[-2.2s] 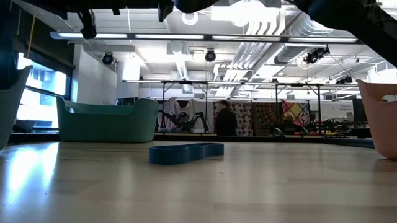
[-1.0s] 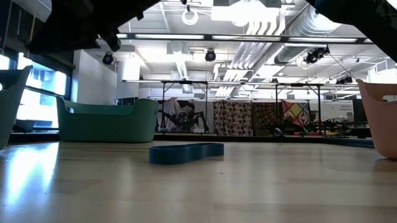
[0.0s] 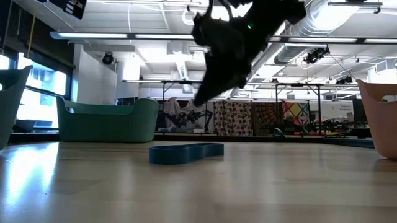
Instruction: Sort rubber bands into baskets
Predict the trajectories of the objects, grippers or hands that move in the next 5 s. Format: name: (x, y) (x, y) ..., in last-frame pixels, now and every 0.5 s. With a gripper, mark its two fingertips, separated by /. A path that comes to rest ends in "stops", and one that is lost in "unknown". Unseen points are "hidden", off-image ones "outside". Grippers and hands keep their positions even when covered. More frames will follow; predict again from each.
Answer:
blue rubber band: (186, 153) (186, 153) (187, 153) (171, 141) (149, 119) (127, 97) (105, 74) (50, 54) hidden hidden hidden
robot's left gripper: outside (94, 1)/(94, 1) (95, 6)/(95, 6) (105, 30)/(105, 30) (141, 53)/(135, 45) (149, 59)/(140, 47) (142, 44)/(142, 44) outside outside outside outside
robot's right gripper: (193, 104)/(193, 104) (211, 125)/(214, 126) (213, 151)/(218, 150) (187, 122)/(187, 122) (157, 52)/(157, 53) (151, 41)/(151, 41) (153, 45)/(154, 45) (174, 58)/(176, 58) (179, 65)/(180, 65) (183, 68)/(183, 68) (184, 72)/(184, 72)

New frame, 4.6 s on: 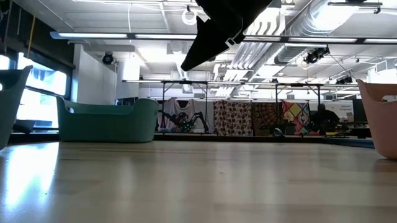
robot's left gripper: outside outside outside (66, 4)/(65, 3) (151, 4)/(151, 4) (166, 23)/(166, 23) (144, 34)/(144, 34) (125, 46)/(125, 46) (109, 50)/(109, 50) (108, 57)/(108, 57) (108, 65)/(108, 65)
robot's right gripper: (183, 69)/(183, 69) (184, 72)/(184, 72) (171, 77)/(171, 77) (174, 71)/(174, 71) (212, 61)/(212, 61) (241, 66)/(241, 66) (256, 67)/(256, 67) (257, 70)/(257, 70) (272, 64)/(272, 64) (295, 72)/(295, 72) (304, 69)/(304, 69)

